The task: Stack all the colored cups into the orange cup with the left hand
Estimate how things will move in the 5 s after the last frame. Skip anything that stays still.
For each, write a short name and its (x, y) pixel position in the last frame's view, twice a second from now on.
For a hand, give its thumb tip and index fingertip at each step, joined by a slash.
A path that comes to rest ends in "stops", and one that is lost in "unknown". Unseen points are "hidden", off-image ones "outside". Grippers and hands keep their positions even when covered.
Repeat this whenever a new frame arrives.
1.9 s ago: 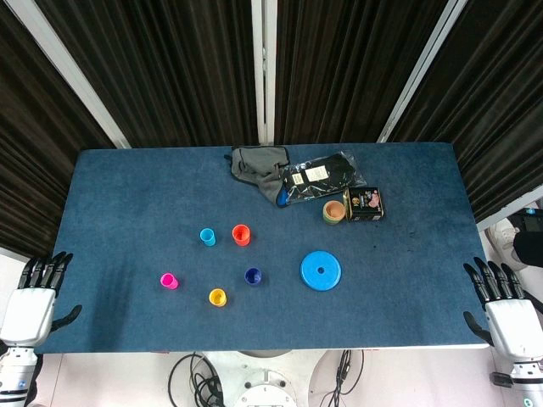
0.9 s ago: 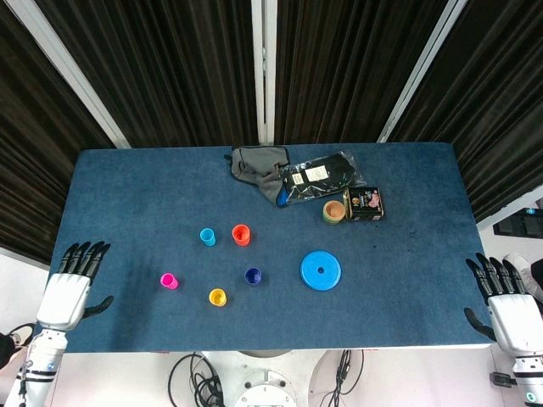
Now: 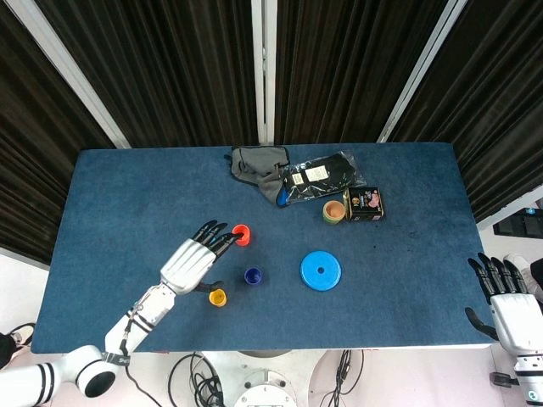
purple cup: (253, 276) (253, 276) (253, 276) (253, 276) (253, 276) (253, 276) (253, 263) (245, 240) (241, 231) stops
left robot hand: (222, 283)/(243, 234) (250, 293)/(271, 247) (250, 294)/(271, 257) (251, 290)/(266, 263) (252, 288)/(265, 267) (253, 287)/(264, 266) (251, 273)/(264, 253) (244, 250)/(258, 229) (240, 242)/(255, 220) stops
right robot hand: (467, 309)/(469, 259) (471, 307)/(474, 259) (475, 308)/(479, 258) (477, 307)/(483, 257) (480, 306)/(486, 257) (481, 305)/(488, 257) (482, 304)/(488, 256) stops

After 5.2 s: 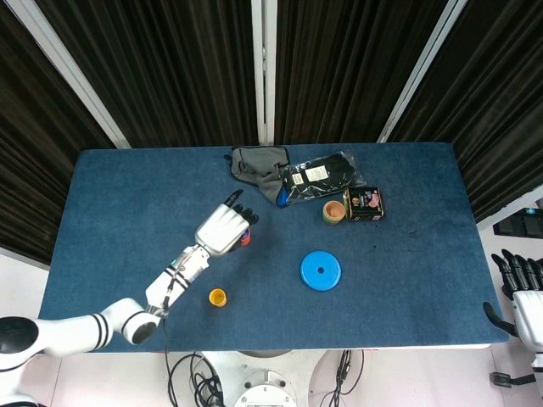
yellow cup: (218, 298) (218, 298) (218, 298) (218, 298) (218, 298) (218, 298) (218, 298) (221, 292) (235, 256) (236, 233) (237, 231)
left robot hand: (239, 244)/(257, 219) (211, 288)/(225, 259) (197, 310)/(213, 280) (203, 314)/(219, 283) (207, 314)/(223, 285) (211, 312)/(227, 286) (213, 309)/(227, 285) (215, 303)/(228, 279) (231, 267)/(242, 243) (232, 245)/(243, 219) (233, 240)/(244, 214)
right robot hand: (484, 303)/(492, 254) (480, 303)/(485, 254) (473, 303)/(476, 255) (473, 305)/(476, 257) (474, 305)/(478, 257) (476, 305)/(480, 257) stops

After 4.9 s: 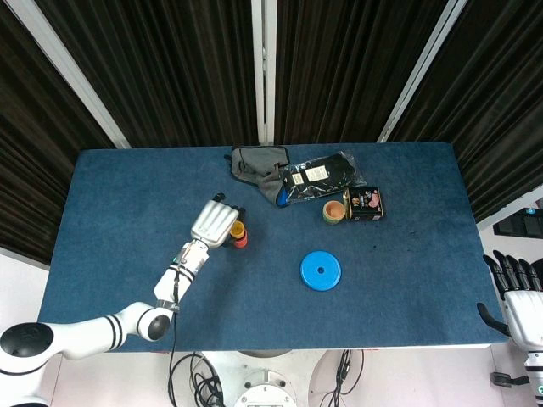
light blue cup: hidden hidden (208, 237) (208, 237) (208, 237) (208, 237) (208, 237) (208, 237) (209, 235) (219, 231) (231, 230)
left robot hand: (232, 241)/(243, 215) (235, 239)/(248, 212) (210, 248)/(222, 218) (196, 252)/(208, 220) (195, 253)/(208, 223) (200, 250)/(211, 223) (201, 248)/(211, 224) (202, 247)/(211, 224) (204, 245)/(212, 222) (214, 241)/(221, 217) (227, 241)/(233, 216)

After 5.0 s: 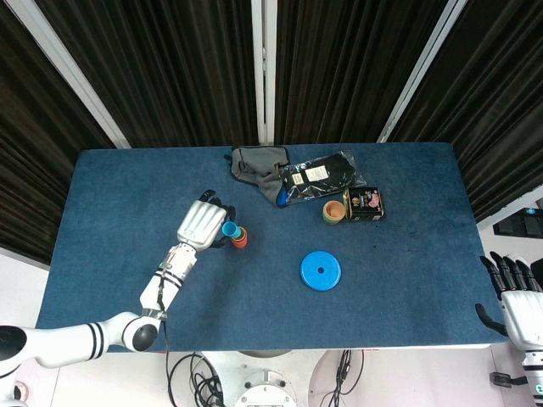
pink cup: hidden hidden hidden hidden (169, 281) (169, 281) (169, 281) (169, 281) (169, 281) (169, 280) (177, 265)
left robot hand: (227, 241)/(233, 216) (227, 242)/(232, 218) (229, 242)/(234, 217) (228, 242)/(239, 206) (205, 249)/(216, 211) (170, 288)/(179, 251) (168, 296)/(176, 262) (168, 294)/(174, 267) (169, 291)/(175, 269) (171, 290)/(175, 270) (179, 275)/(182, 253)
right robot hand: (477, 304)/(480, 257) (477, 304)/(480, 256) (478, 304)/(482, 256) (478, 304)/(483, 256) (474, 301)/(477, 253) (468, 303)/(468, 255) (465, 305)/(465, 257) (467, 306)/(467, 258) stops

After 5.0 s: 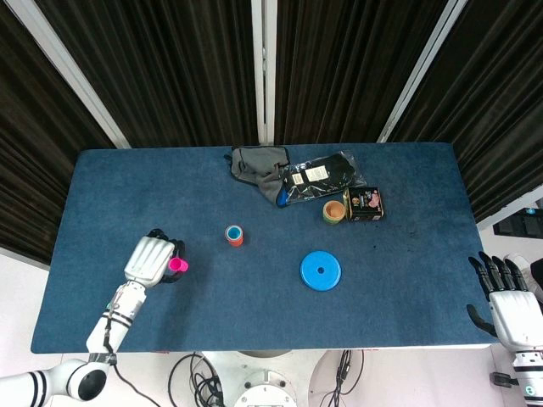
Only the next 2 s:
pink cup: (177, 265) (207, 232) (227, 227) (232, 229) (233, 228)
left robot hand: (179, 275)/(182, 253) (209, 243)/(213, 220) (230, 237)/(234, 214) (233, 238)/(238, 214) (233, 238)/(240, 215)

